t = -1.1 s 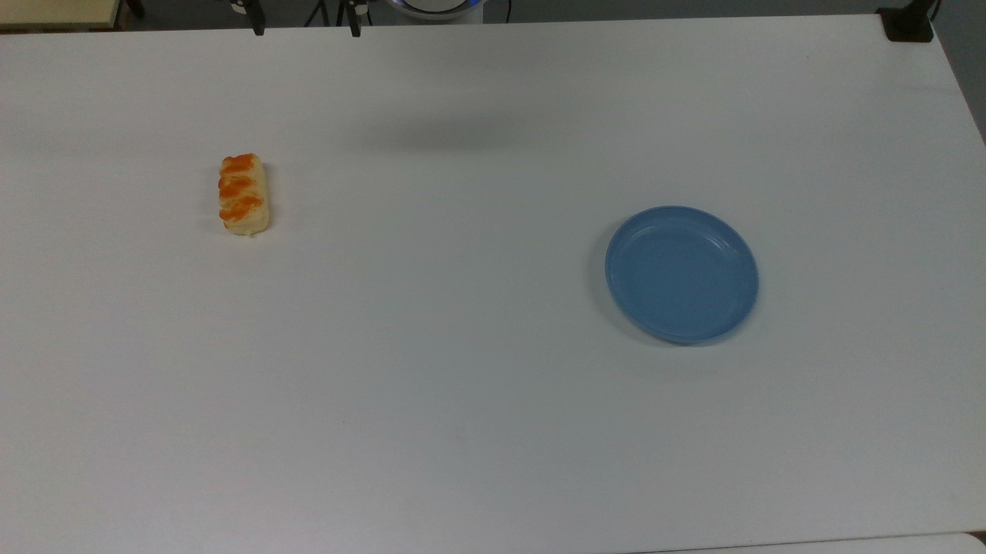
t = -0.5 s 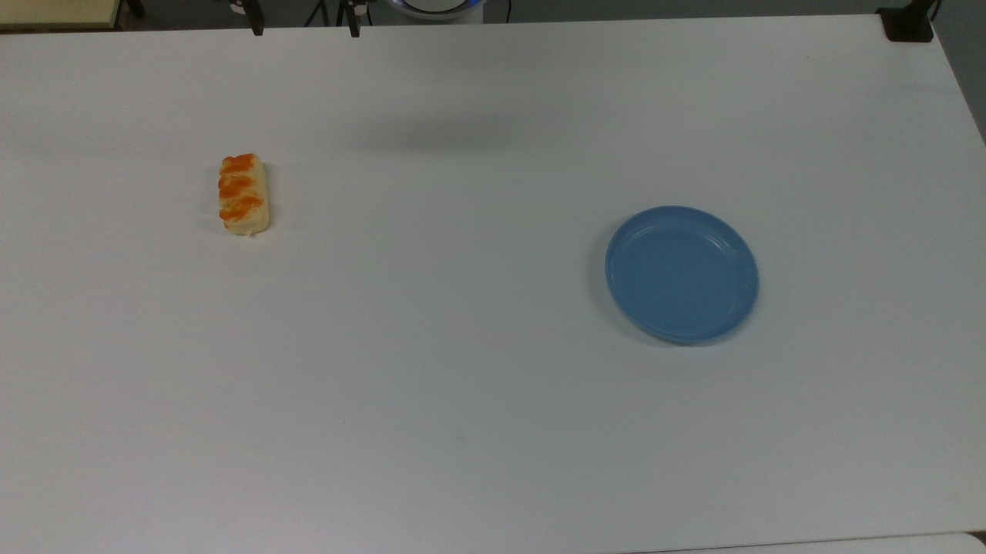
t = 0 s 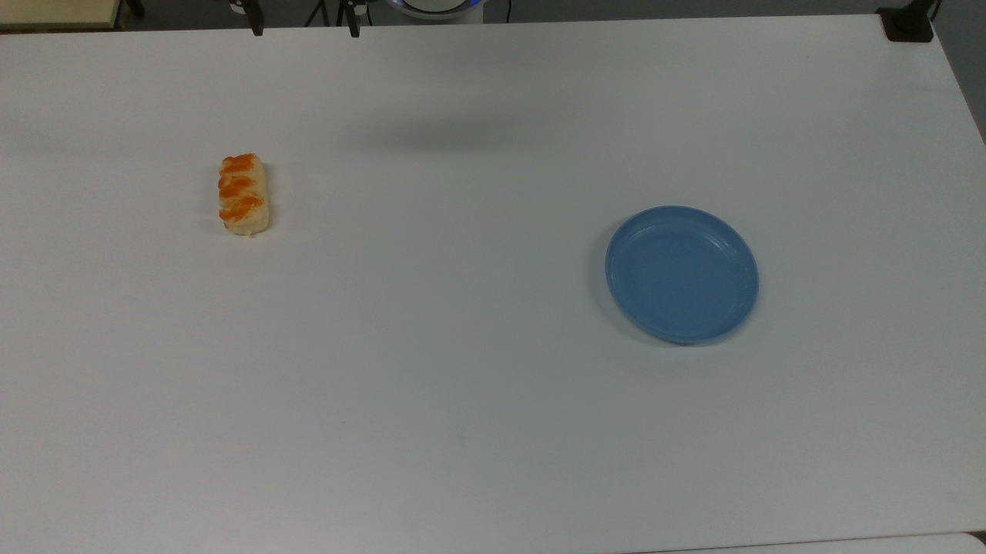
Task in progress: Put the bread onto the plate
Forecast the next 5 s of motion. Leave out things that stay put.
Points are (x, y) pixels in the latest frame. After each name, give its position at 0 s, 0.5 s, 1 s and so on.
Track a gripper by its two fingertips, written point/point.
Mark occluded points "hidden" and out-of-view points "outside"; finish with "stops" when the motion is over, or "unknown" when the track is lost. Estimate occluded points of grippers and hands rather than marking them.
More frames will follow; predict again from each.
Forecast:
toasted bread roll: (243, 194) (243, 194) (243, 194) (243, 194) (243, 194) (243, 194) (243, 194) (243, 194) (245, 195) (257, 196) (332, 174)
black two-finger gripper: (259, 34)/(354, 35) (259, 34)/(354, 35) (259, 34)/(354, 35) (258, 35)/(355, 37) (240, 35)/(336, 35) (192, 46)/(285, 41) (193, 119)/(277, 117) (202, 167)/(278, 167) (219, 190)/(274, 190) (241, 191)/(277, 193) (316, 166)/(353, 171)

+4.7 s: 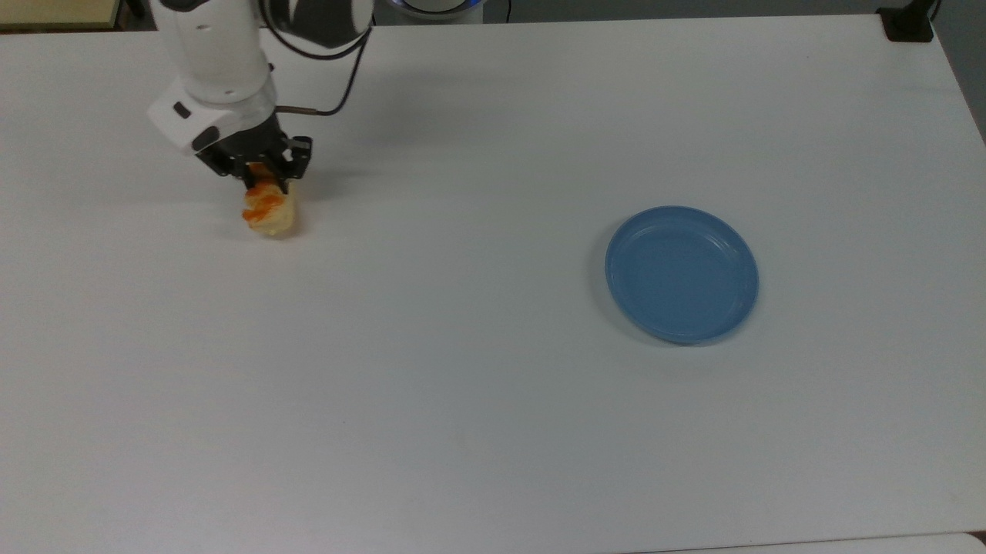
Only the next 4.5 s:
toasted bread roll: (267, 197) (388, 158) (526, 185) (648, 216) (679, 266) (702, 271) (710, 273) stops
black two-finger gripper: (251, 189)/(287, 192) (371, 151)/(409, 157) (509, 177)/(546, 183) (629, 207)/(666, 213) (660, 257)/(697, 262) (671, 257)/(726, 261) (624, 219)/(697, 230) (532, 142)/(619, 162) (437, 62)/(530, 89) outside

